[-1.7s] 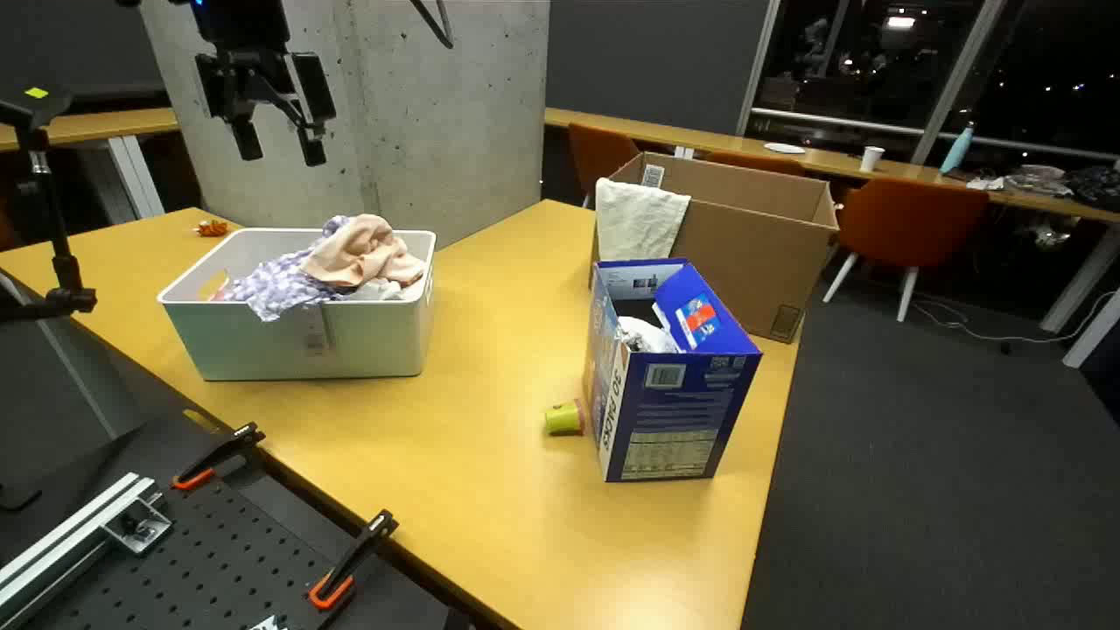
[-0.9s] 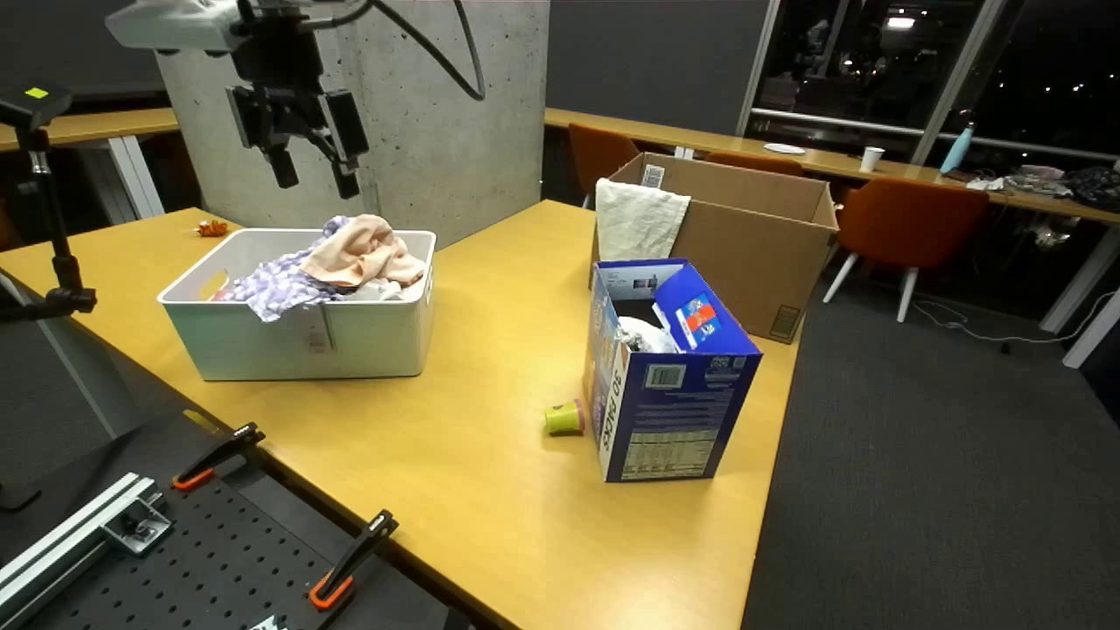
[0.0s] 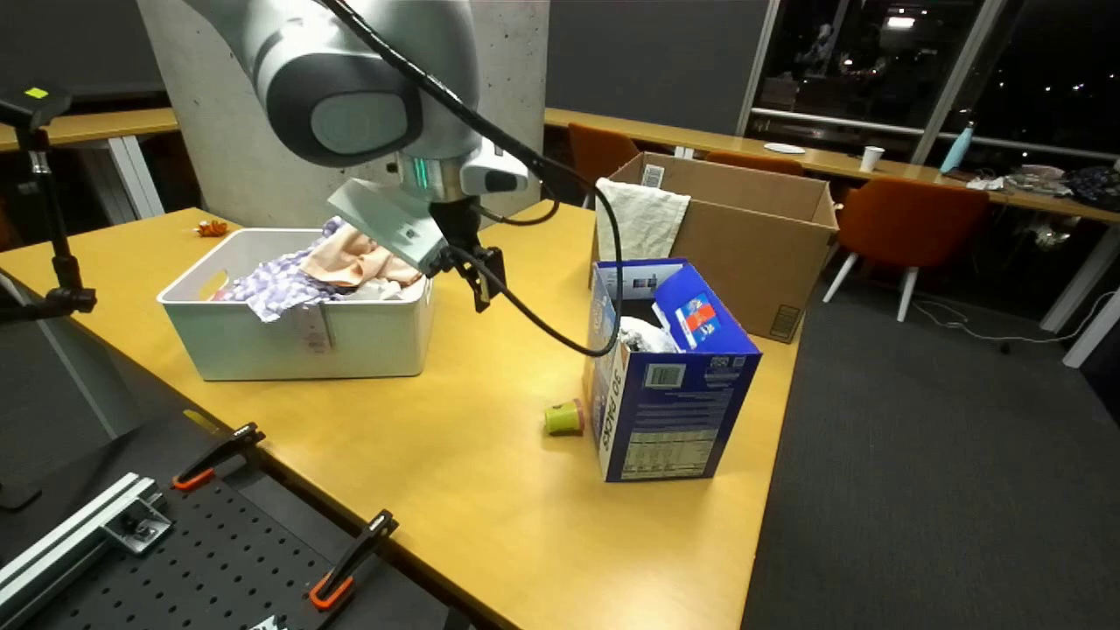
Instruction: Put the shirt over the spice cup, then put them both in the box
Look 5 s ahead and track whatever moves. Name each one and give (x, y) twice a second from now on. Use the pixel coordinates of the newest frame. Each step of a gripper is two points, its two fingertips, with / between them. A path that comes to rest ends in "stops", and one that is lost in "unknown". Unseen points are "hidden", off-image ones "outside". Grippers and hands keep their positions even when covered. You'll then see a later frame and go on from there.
small yellow-green cup with pink lid: (563, 418) (563, 418) (563, 418) (563, 418) (563, 418) (563, 418) (563, 418) (557, 408) (525, 399) (479, 414) (460, 437)
blue cardboard snack box: (667, 369) (667, 369) (667, 369) (667, 369) (669, 369) (677, 368) (688, 367) stops
gripper: (481, 308)/(435, 278) (489, 367)/(453, 328) (518, 397)/(489, 353) (540, 403)/(517, 361) (542, 417)/(522, 376) (555, 419)/(535, 378) (560, 426)/(540, 386) (553, 420)/(543, 401) (527, 408)/(517, 391) (472, 428)/(464, 410) (448, 450)/(441, 429)

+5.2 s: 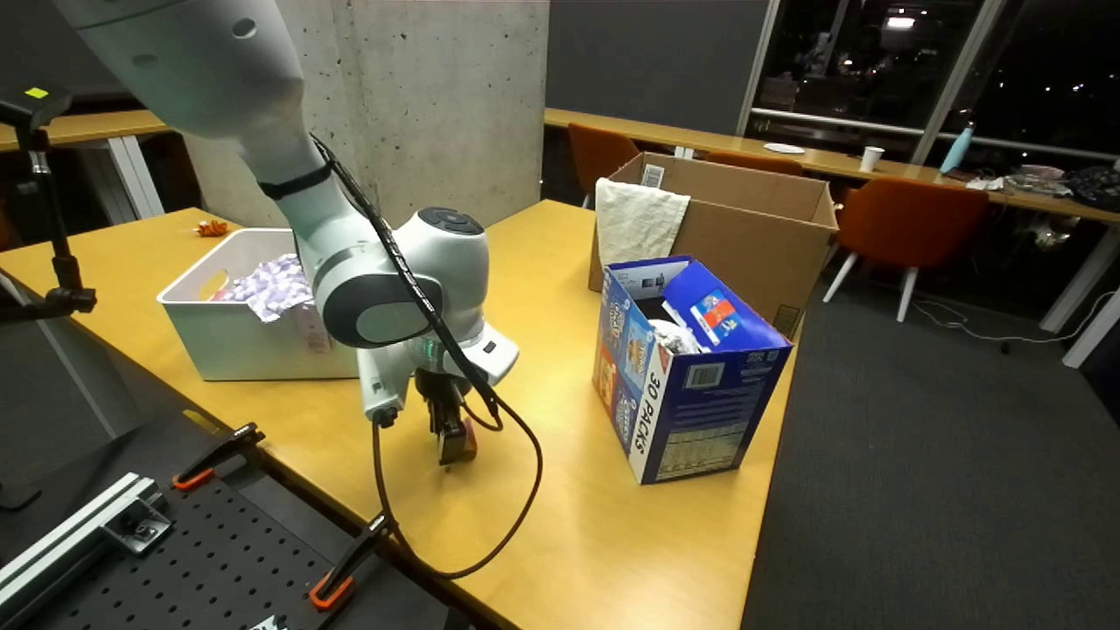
gripper: (446, 459)/(438, 431) (436, 483)/(425, 434) (429, 477)/(414, 428) (439, 346)/(404, 320) (393, 189)/(343, 184) (417, 188)/(364, 185) (405, 217)/(352, 212) (398, 225)/(366, 222) (395, 232)/(393, 231) (397, 229)/(395, 229) (391, 219)/(389, 219)

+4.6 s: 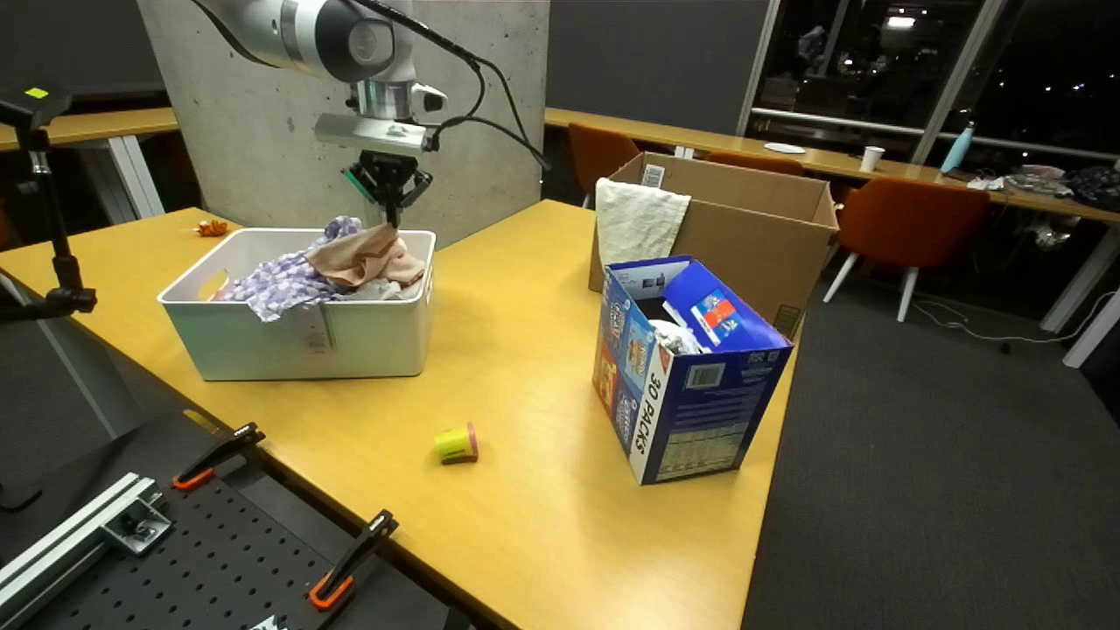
peach shirt with lettering: (366, 257) (381, 267) (396, 278) (409, 287) (400, 284) (403, 322) (417, 382) (445, 451) (455, 502) stops
gripper: (396, 225)/(394, 225) (389, 220)/(388, 220) (404, 223)/(402, 223) (408, 216)/(406, 215) (391, 186)/(389, 185) (402, 246)/(400, 245) (435, 343)/(433, 342) (442, 389)/(440, 387) (458, 398)/(441, 370) (450, 363)/(411, 309) (418, 422)/(394, 356)

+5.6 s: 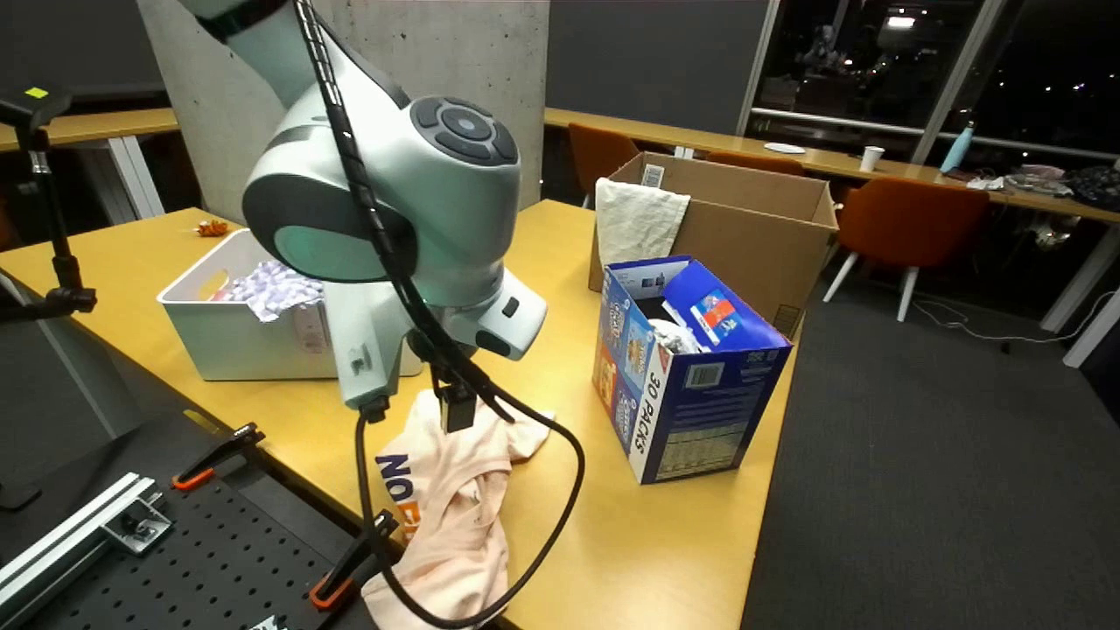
gripper: (448, 424)/(428, 364) (429, 446)/(415, 389) (445, 460)/(432, 403) (443, 449)/(431, 397) (438, 449)/(429, 406) (428, 466)/(422, 414) (426, 470)/(421, 422) (425, 458)/(422, 439) (439, 426)/(437, 420) (449, 414)/(442, 392) (458, 439)/(443, 393)

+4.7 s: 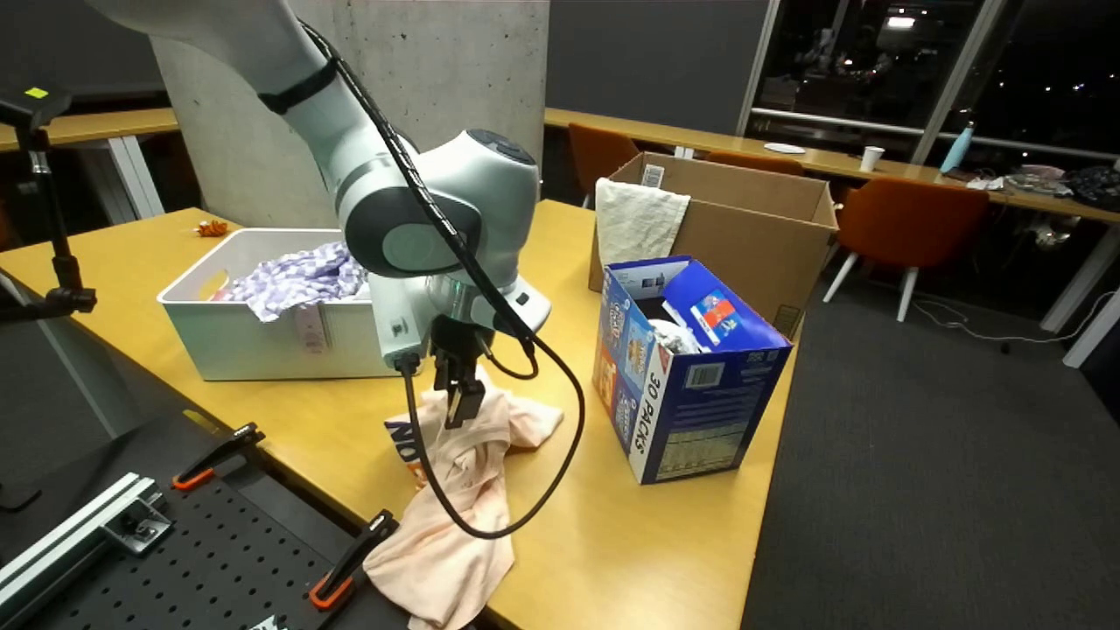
peach shirt with lettering: (457, 500) (457, 502) (457, 502) (462, 491) (467, 481) (500, 448) (588, 332) (646, 231) (662, 266) (666, 304) (669, 327)
gripper: (453, 426)/(441, 392) (464, 447)/(448, 401) (466, 457)/(449, 412) (464, 457)/(451, 424) (464, 447)/(455, 424) (506, 405)/(494, 383) (597, 290)/(576, 275) (665, 161)/(635, 158) (685, 249)/(656, 244) (692, 276)/(649, 267) (655, 264)/(604, 252)

